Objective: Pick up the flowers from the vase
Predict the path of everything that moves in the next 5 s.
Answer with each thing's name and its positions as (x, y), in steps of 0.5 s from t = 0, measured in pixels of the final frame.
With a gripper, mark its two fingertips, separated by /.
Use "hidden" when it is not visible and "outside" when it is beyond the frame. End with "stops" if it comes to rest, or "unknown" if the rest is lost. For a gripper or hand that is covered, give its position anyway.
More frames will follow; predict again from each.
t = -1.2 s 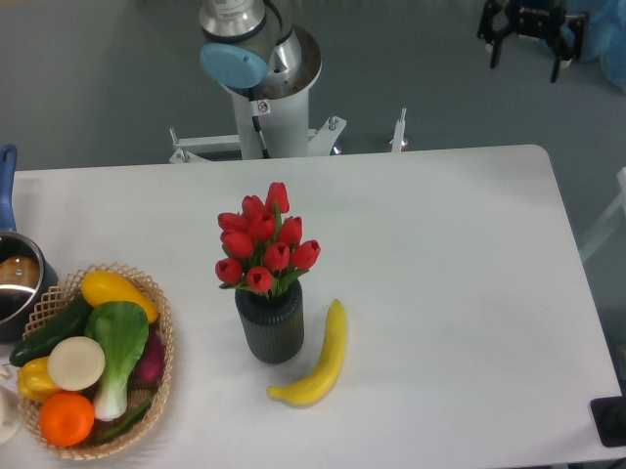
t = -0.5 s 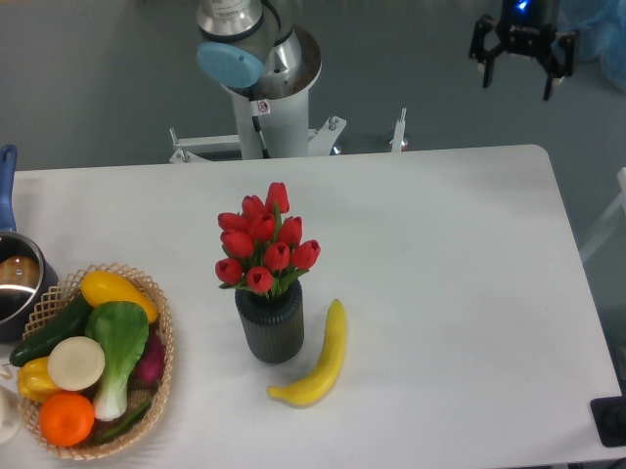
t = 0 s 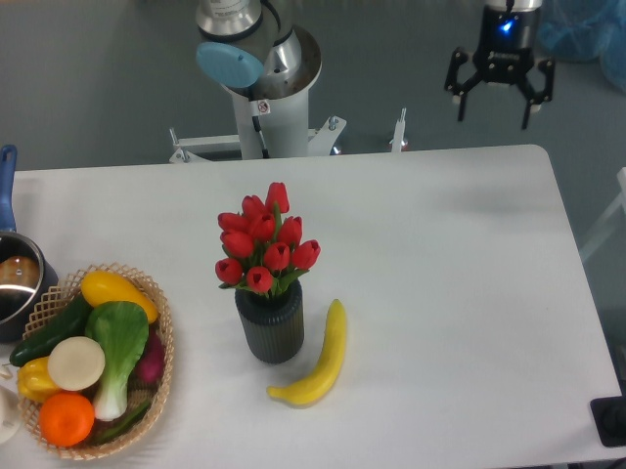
red tulip bouquet: (265, 250) (265, 250) (265, 250) (265, 250) (265, 250) (265, 250) (265, 250) (264, 251) (260, 253) (256, 256) (250, 258)
gripper: (522, 125)/(464, 119) (474, 167)/(418, 153) (420, 207)/(369, 185) (381, 240)/(334, 213) (357, 252)/(313, 221) (328, 268)/(286, 233) (304, 281)/(264, 243) (288, 286)/(250, 246) (280, 288)/(243, 246) (273, 294)/(237, 251) (262, 291)/(233, 256)

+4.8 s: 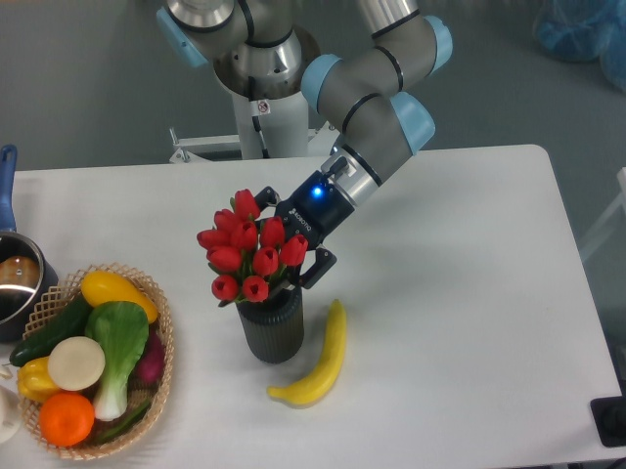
red tulip bouquet: (253, 257) (245, 261) (242, 259) (246, 255) (249, 241) (240, 221) (231, 195) (232, 176) (250, 155) (341, 144) (500, 134)
gripper: (267, 293)/(233, 252) (258, 289)/(234, 260) (253, 286)/(231, 260) (257, 280)/(236, 256) (263, 268)/(240, 243) (253, 246)/(229, 221) (238, 219)/(212, 192) (241, 206)/(214, 179) (265, 191)/(234, 162) (345, 180)/(309, 154) (501, 157)/(464, 140)

